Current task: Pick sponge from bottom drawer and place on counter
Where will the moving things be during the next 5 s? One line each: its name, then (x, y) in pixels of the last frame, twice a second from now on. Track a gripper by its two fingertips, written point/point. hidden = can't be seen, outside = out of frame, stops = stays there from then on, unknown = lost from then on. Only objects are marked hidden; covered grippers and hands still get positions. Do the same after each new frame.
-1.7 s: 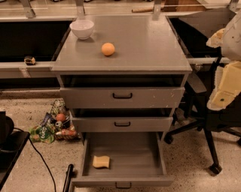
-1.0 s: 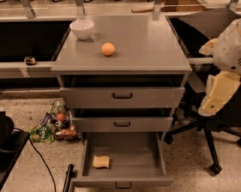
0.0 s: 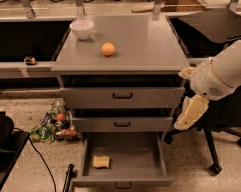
robot gripper: (179, 74)/(178, 128) (161, 96)/(161, 144) (149, 110)/(149, 155) (144, 117)/(142, 160) (142, 124)/(138, 163) (136, 130)/(133, 166) (131, 133)/(129, 167) (127, 136)/(125, 168) (124, 138)/(120, 169) (118, 142)/(114, 172) (112, 146)/(108, 174)

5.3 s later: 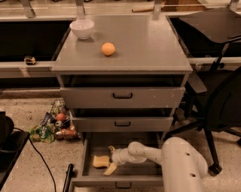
yellow sponge: (101, 162) (101, 162) (100, 162) (103, 161) (111, 156) (117, 154) (115, 156) (119, 152) (120, 152) (124, 149) (136, 133)
robot gripper: (109, 147)/(105, 174) (105, 151)/(102, 173) (102, 155)/(100, 169) (105, 154)/(103, 168) (113, 149)/(111, 162) (118, 148)/(117, 161) (116, 148)/(116, 162) (119, 143)/(120, 159) (120, 143)/(123, 160) (123, 139)/(126, 158) (135, 121)/(139, 141)

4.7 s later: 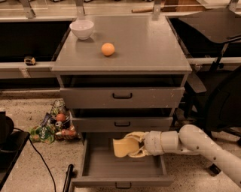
yellow sponge: (126, 147) (141, 126) (156, 102) (158, 94) (158, 74) (156, 54) (150, 47) (145, 38) (141, 31) (140, 28) (142, 30)
robot gripper: (125, 137)/(129, 155) (141, 114)/(145, 134) (155, 89)/(160, 111) (156, 80)/(162, 104) (157, 60)/(164, 84) (154, 40)/(163, 64) (147, 33)/(157, 56) (142, 25)/(151, 47) (140, 19)/(145, 40) (140, 17)/(142, 38) (142, 20)/(142, 39)

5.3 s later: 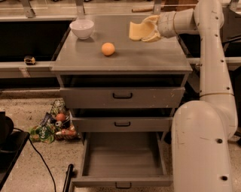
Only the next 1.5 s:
yellow sponge: (142, 31) (141, 40) (141, 47) (141, 48)
robot gripper: (143, 21)/(142, 40) (144, 19)/(144, 47) (151, 11)/(149, 51) (157, 6)/(153, 51)

